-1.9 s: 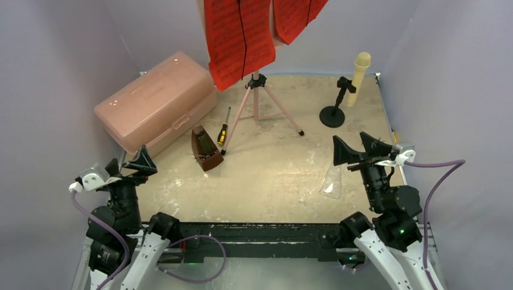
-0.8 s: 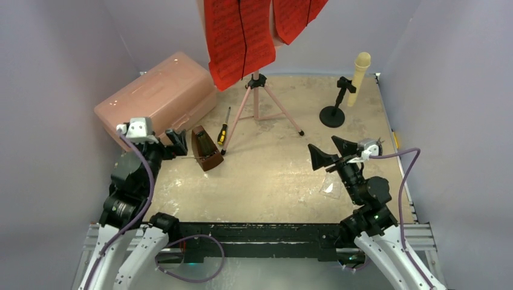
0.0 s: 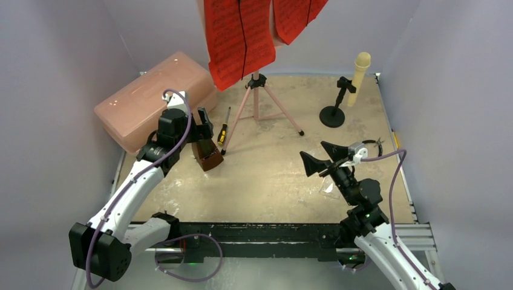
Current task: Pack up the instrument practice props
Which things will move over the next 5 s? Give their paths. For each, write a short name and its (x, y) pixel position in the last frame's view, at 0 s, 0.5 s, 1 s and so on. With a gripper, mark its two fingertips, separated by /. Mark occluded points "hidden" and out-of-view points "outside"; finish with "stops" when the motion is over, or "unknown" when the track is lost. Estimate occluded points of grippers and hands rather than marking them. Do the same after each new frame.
brown wooden metronome: (206, 149) (206, 149) (208, 154) (211, 160) (218, 169) (238, 176) (242, 178) stops
robot's left gripper: (189, 128)/(211, 125) (194, 133)/(214, 129) (196, 139)/(214, 135) (202, 142)/(216, 141) (210, 150)/(222, 151) (233, 154)/(243, 156) (237, 149)/(253, 152) (224, 146)/(244, 151) (219, 154)/(239, 158) (221, 156)/(240, 161) (226, 155)/(243, 160)
robot's right gripper: (301, 151)/(319, 142) (300, 151)/(319, 142) (300, 151)/(319, 142) (299, 151)/(318, 142) (298, 152)/(316, 143) (295, 153)/(313, 143) (286, 161)/(301, 149) (284, 159)/(299, 149) (272, 168)/(282, 154) (252, 173)/(256, 165) (252, 167)/(253, 166)

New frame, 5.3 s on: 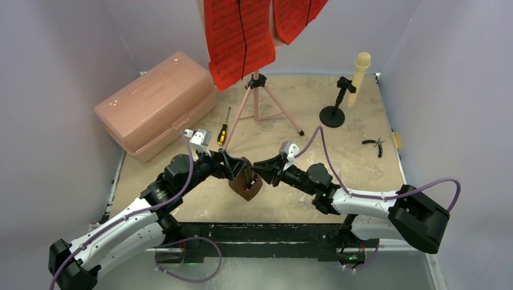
robot's left gripper: (229, 155)/(245, 160) (231, 154)/(246, 160) (233, 155)/(246, 160) (236, 157)/(247, 161) (238, 158)/(248, 162) (238, 158)/(248, 162) (239, 158)/(249, 163) (239, 158)/(249, 163) (229, 156)/(244, 162) (217, 154)/(235, 159) (201, 147)/(223, 155)
robot's right gripper: (251, 167)/(253, 165) (252, 171)/(254, 167) (251, 171)/(251, 171) (250, 169)/(250, 169) (251, 167)/(251, 167) (250, 166)/(250, 166) (248, 168)/(248, 168) (247, 168)/(247, 168) (252, 168)/(256, 161) (266, 165)/(282, 156) (280, 172)/(302, 169)

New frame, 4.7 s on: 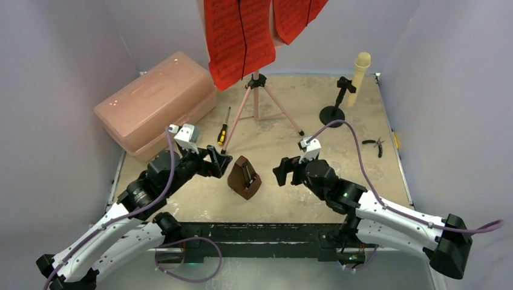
clear plastic metronome cover: (332, 182) hidden (332, 182) (332, 182) (330, 181) (325, 179) (320, 179) (319, 179) (310, 174) (287, 162) (276, 159)
robot's left gripper: (211, 150)/(231, 156) (196, 148)/(219, 158) (196, 149)/(218, 160) (194, 149)/(217, 161) (195, 149)/(217, 161) (194, 149)/(216, 162) (194, 149)/(216, 162) (196, 149)/(218, 161) (192, 149)/(215, 159) (188, 145)/(212, 151) (190, 143)/(213, 148)
robot's right gripper: (273, 169)/(294, 163) (284, 171)/(307, 170) (312, 159)/(334, 166) (326, 158)/(347, 168) (322, 168)/(342, 178) (320, 167)/(332, 172) (310, 173)/(326, 176) (309, 173)/(324, 175) (301, 167)/(313, 166) (278, 162)/(289, 158) (270, 161)/(280, 153)

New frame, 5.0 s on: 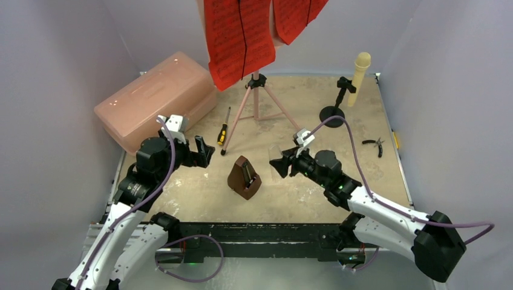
clear plastic metronome cover: (276, 159) (261, 170) (255, 175) (253, 182) (253, 178) (252, 172) (249, 171) (249, 170) (249, 169) (251, 168) (253, 168)
robot's left gripper: (191, 143)/(213, 148) (199, 145)/(220, 150) (201, 145)/(221, 151) (200, 145)/(220, 151) (205, 145)/(223, 152) (222, 147)/(232, 158) (230, 146)/(233, 155) (252, 157)/(253, 161) (255, 157)/(255, 158) (257, 156)/(257, 156) (261, 159)/(261, 159)
robot's right gripper: (270, 161)/(279, 153) (257, 172)/(265, 161) (250, 178)/(257, 166) (250, 191)/(257, 178) (248, 183)/(255, 170) (248, 175)/(256, 161) (244, 173)/(252, 159) (245, 172)/(253, 158) (246, 170)/(255, 156) (248, 169)/(258, 155) (248, 171)/(260, 154)

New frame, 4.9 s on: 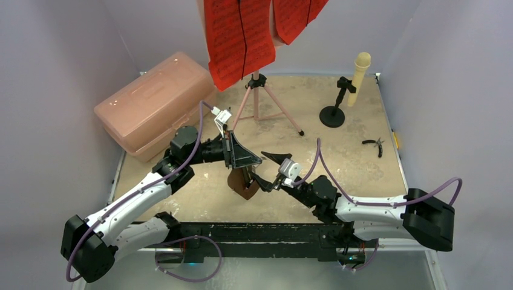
robot's left gripper: (261, 159)/(261, 160) (261, 159)/(261, 159) (261, 159)/(261, 159) (245, 147)/(253, 151) (217, 139)/(235, 146) (205, 143)/(227, 149) (189, 141)/(212, 146) (192, 142)/(214, 147) (193, 142)/(215, 147) (198, 143)/(219, 149) (200, 143)/(220, 150)
robot's right gripper: (248, 171)/(260, 154) (249, 171)/(262, 153) (251, 169)/(260, 157) (249, 170)/(258, 158) (245, 174)/(253, 162) (245, 176)/(253, 164) (243, 177)/(251, 165) (243, 176)/(251, 165) (243, 177)/(251, 166) (242, 177)/(250, 166) (238, 174)/(246, 164)

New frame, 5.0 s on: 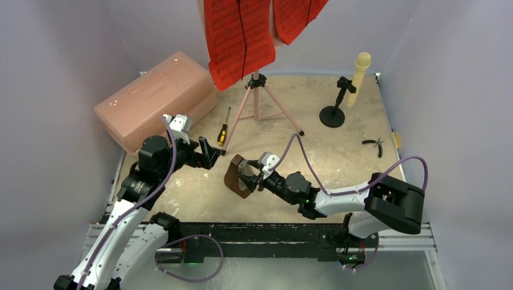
clear plastic metronome cover: (245, 175) (241, 172) (239, 172) stops
robot's left gripper: (200, 143)/(220, 150) (204, 145)/(224, 151) (214, 147)/(232, 155) (221, 149)/(240, 158) (221, 153)/(240, 162) (225, 155)/(239, 163) (229, 152)/(237, 158) (216, 147)/(235, 159) (180, 137)/(205, 141) (170, 138)/(196, 139) (166, 138)/(192, 140)
robot's right gripper: (237, 174)/(246, 163) (232, 173)/(241, 162) (230, 172)/(239, 161) (232, 178)/(242, 164) (232, 180)/(244, 165) (232, 180)/(244, 165) (233, 181)/(246, 165) (234, 179)/(248, 161) (228, 178)/(243, 158) (220, 168)/(235, 152) (237, 159)/(248, 149)

